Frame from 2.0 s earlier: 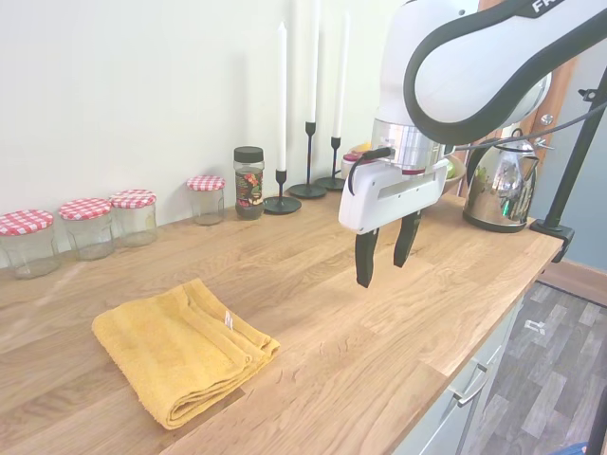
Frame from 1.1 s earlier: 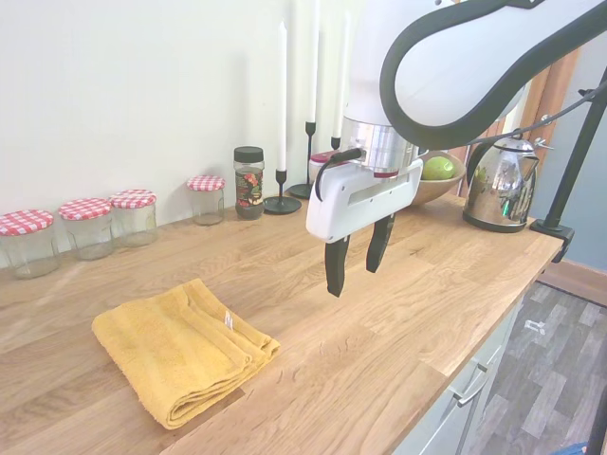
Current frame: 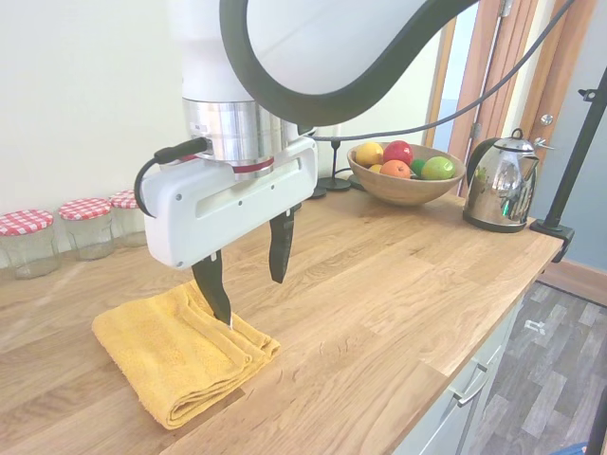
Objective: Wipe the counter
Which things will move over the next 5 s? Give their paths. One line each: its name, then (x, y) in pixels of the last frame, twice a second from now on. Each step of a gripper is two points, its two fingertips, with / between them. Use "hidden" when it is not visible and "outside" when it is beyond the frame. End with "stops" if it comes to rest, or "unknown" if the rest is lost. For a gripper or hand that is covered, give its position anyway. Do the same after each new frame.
yellow towel: (184, 351) (184, 351) (184, 351) (184, 351) (184, 351) (184, 351) (184, 350) (185, 348) (186, 344) (212, 326) (253, 298)
robot gripper: (227, 324)/(278, 282) (179, 342)/(236, 297) (179, 351)/(235, 307) (180, 363)/(235, 321) (180, 372)/(235, 330) (182, 374)/(233, 333) (185, 373)/(224, 335) (191, 369)/(218, 336) (199, 363)/(214, 337) (226, 342)/(236, 321) (265, 312)/(275, 293)

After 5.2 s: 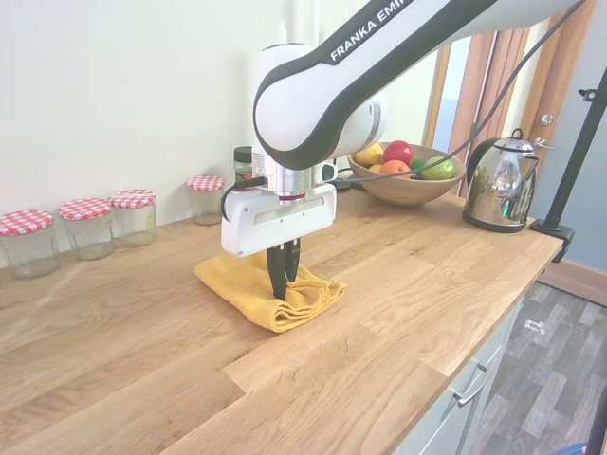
yellow towel: (269, 286) (306, 270) (343, 254) (365, 246) (382, 240) (387, 238) (382, 240) (343, 257) (310, 277) (282, 300) (255, 322)
robot gripper: (281, 300)/(291, 282) (317, 282)/(328, 266) (354, 265)/(364, 250) (375, 256)/(385, 242) (391, 250)/(402, 236) (396, 247)/(406, 234) (391, 249)/(400, 237) (352, 268)/(362, 254) (320, 289)/(329, 274) (293, 313)/(301, 297) (266, 336)/(273, 319)

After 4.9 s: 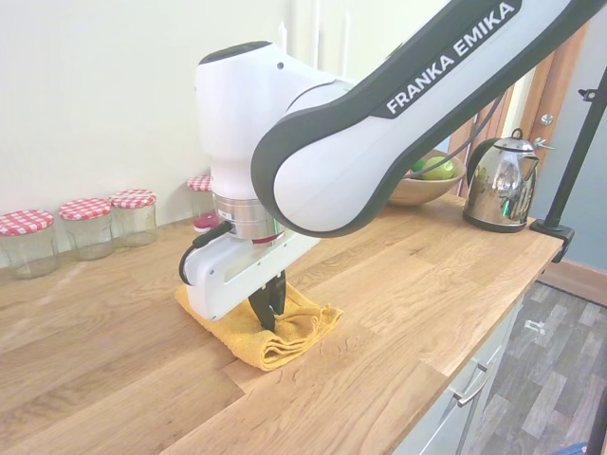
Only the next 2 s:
yellow towel: (259, 318) (237, 339) (218, 357) (208, 365) (196, 370)
robot gripper: (271, 332)/(279, 315) (243, 354)/(250, 336) (220, 370)/(228, 352) (211, 379)/(225, 353) (197, 385)/(231, 353)

